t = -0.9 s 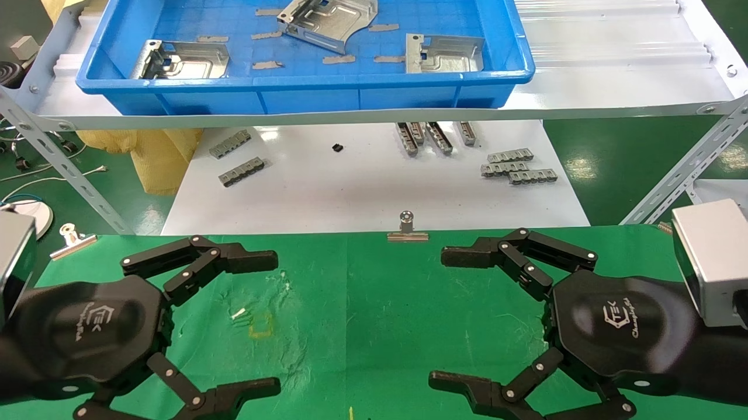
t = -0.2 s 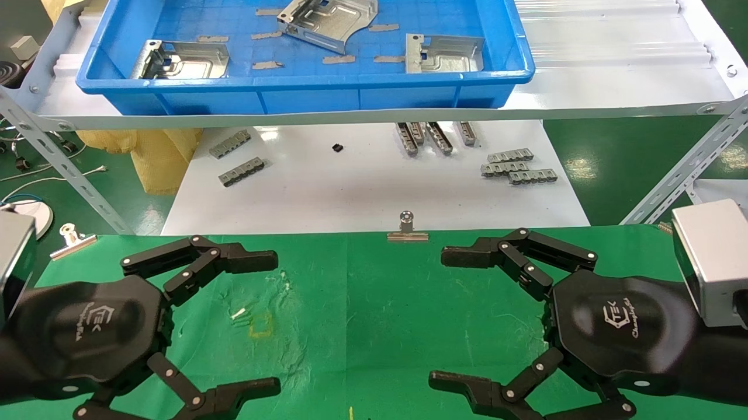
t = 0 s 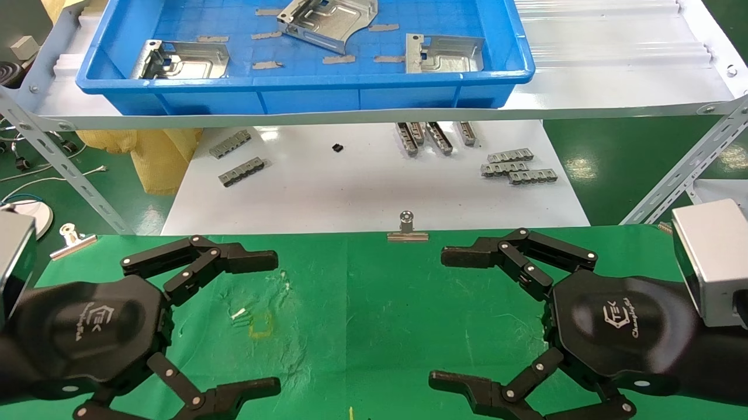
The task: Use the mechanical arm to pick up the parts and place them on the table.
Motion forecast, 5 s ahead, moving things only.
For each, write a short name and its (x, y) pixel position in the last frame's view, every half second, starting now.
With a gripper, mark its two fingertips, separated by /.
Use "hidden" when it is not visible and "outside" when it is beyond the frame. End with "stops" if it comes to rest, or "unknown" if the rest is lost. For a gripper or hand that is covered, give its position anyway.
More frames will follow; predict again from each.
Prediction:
robot's left gripper: (281, 364)/(277, 262) (281, 364)/(277, 262) (281, 364)/(277, 262) (281, 364)/(277, 262) (281, 364)/(277, 262) (281, 363)/(277, 262) (305, 214)/(287, 134) outside outside outside (315, 1)/outside
robot's right gripper: (480, 363)/(479, 266) (477, 359)/(476, 269) (467, 343)/(468, 279) (460, 321)/(460, 296) (459, 311)/(459, 305) (459, 310)/(459, 306) (459, 310)/(459, 306) (459, 310)/(459, 306) (459, 312)/(459, 304) (461, 325)/(461, 292) (470, 348)/(470, 275)

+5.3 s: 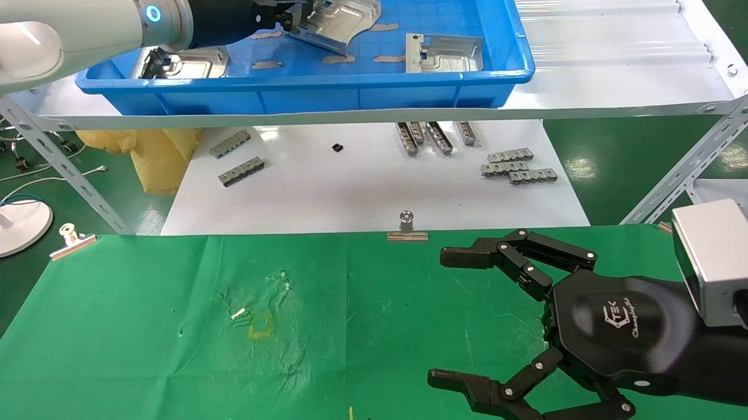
silver stamped metal bracket: (333, 18) (344, 35) (355, 53) (349, 107) (292, 270) (263, 332) (256, 325) stops
robot's left gripper: outside outside outside (327, 56)/(325, 44) (294, 244)/(295, 234) (268, 292)/(270, 284) (258, 283)/(260, 272) (260, 248)/(257, 225) (261, 246)/(251, 204) (274, 255)/(261, 202) (282, 265)/(267, 205)

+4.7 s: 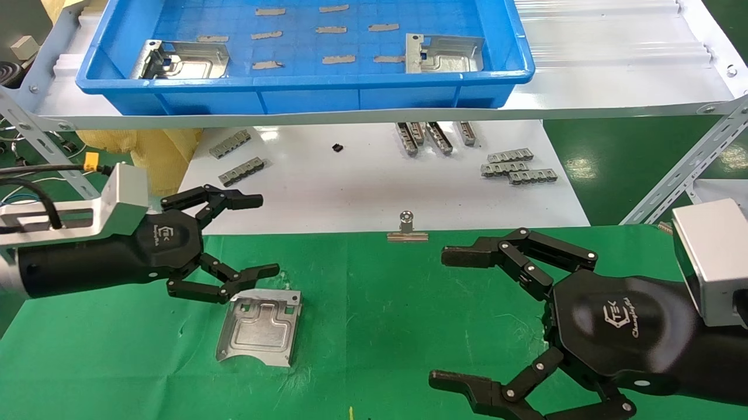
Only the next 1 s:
robot's left gripper: (278, 258)/(264, 202) (282, 273)/(269, 209) (281, 314)/(272, 232)

